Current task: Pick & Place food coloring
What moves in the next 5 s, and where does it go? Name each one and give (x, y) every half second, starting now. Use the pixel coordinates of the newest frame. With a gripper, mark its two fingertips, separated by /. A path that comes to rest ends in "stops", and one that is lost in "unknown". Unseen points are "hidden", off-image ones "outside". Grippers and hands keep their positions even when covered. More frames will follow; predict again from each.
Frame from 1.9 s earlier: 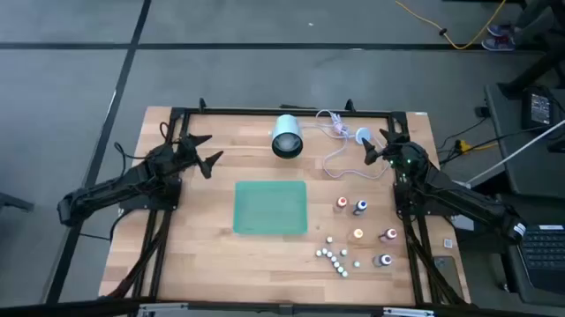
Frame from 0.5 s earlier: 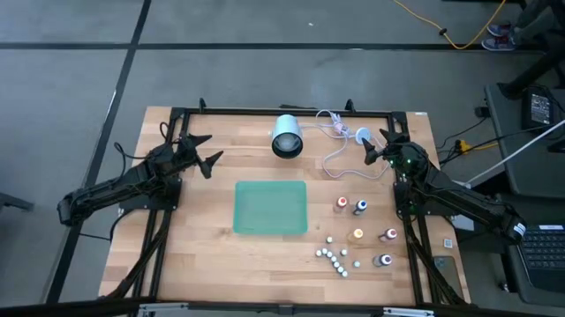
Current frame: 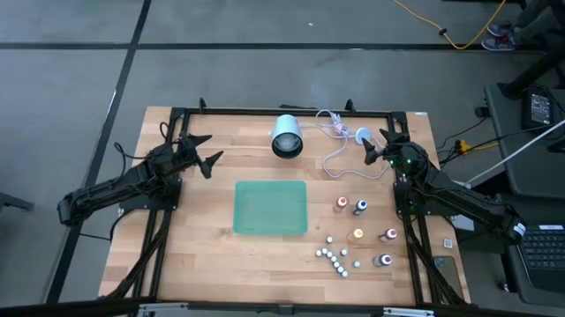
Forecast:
robot's right gripper: (363, 138)/(380, 130) (363, 138)/(380, 130) (363, 138)/(380, 130) (366, 136)/(385, 128) (361, 136)/(378, 125) (371, 108)/(391, 97) (378, 82)/(401, 65) (359, 97)/(373, 73) (322, 154)/(324, 125) (322, 201)/(315, 175) (324, 228)/(315, 203)

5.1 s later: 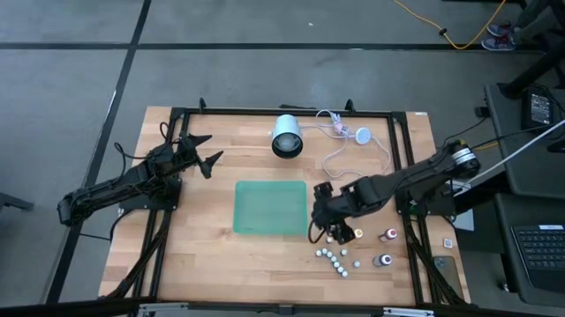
robot's right gripper: (327, 230)/(317, 207) (332, 241)/(320, 219) (332, 246)/(320, 225) (335, 247)/(323, 226) (333, 244)/(325, 230) (331, 241)/(327, 234) (331, 241)/(329, 238) (327, 236)/(325, 233) (307, 216)/(306, 212) (282, 208)/(282, 204) (268, 213)/(268, 209)

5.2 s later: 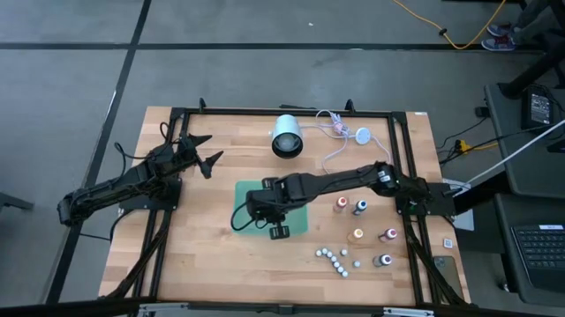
robot's right gripper: (268, 215)/(268, 211) (260, 221)/(259, 217) (255, 222)/(254, 219) (257, 226)/(256, 222) (259, 226)/(258, 221) (260, 226)/(258, 220) (257, 223)/(256, 216) (264, 220)/(269, 206) (291, 221)/(296, 207) (326, 242)/(327, 227) (343, 251)/(341, 237)

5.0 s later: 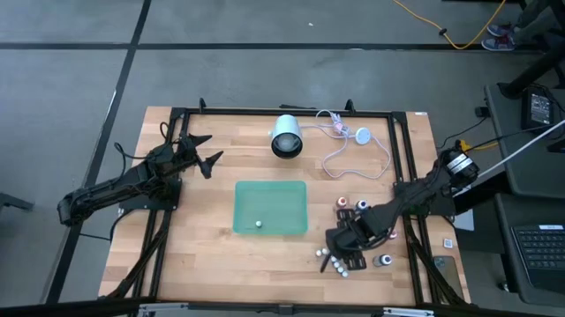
robot's right gripper: (343, 251)/(341, 237) (345, 257)/(342, 242) (347, 259)/(344, 246) (345, 256)/(344, 251) (345, 255)/(344, 252) (345, 250)/(344, 247) (333, 236)/(333, 232) (308, 225)/(307, 221) (276, 221)/(276, 217) (268, 224)/(267, 220) (267, 225)/(266, 222)

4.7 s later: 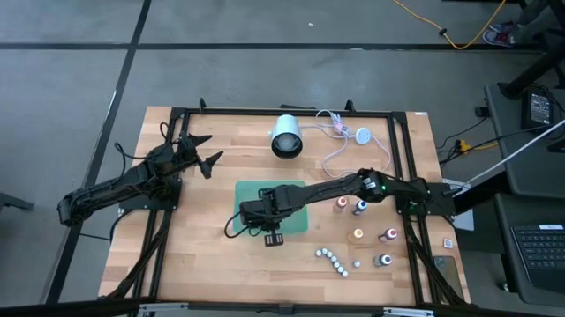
robot's right gripper: (266, 223)/(265, 220) (265, 225)/(265, 222) (264, 226)/(263, 220) (267, 224)/(266, 217) (270, 223)/(270, 211) (296, 248)/(293, 229) (334, 272)/(326, 253) (358, 273)/(346, 258) (359, 270)/(348, 255) (362, 268)/(352, 253) (361, 267)/(356, 259)

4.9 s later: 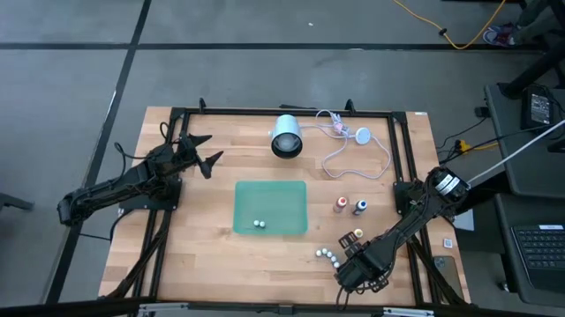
robot's right gripper: (362, 267)/(355, 258) (358, 266)/(356, 262) (349, 267)/(347, 263) (319, 246)/(317, 241) (282, 227)/(281, 223) (273, 221)/(273, 217) (270, 225)/(270, 221) (270, 225)/(270, 221) (270, 225)/(269, 219) (270, 225)/(269, 216) (273, 218)/(272, 204)

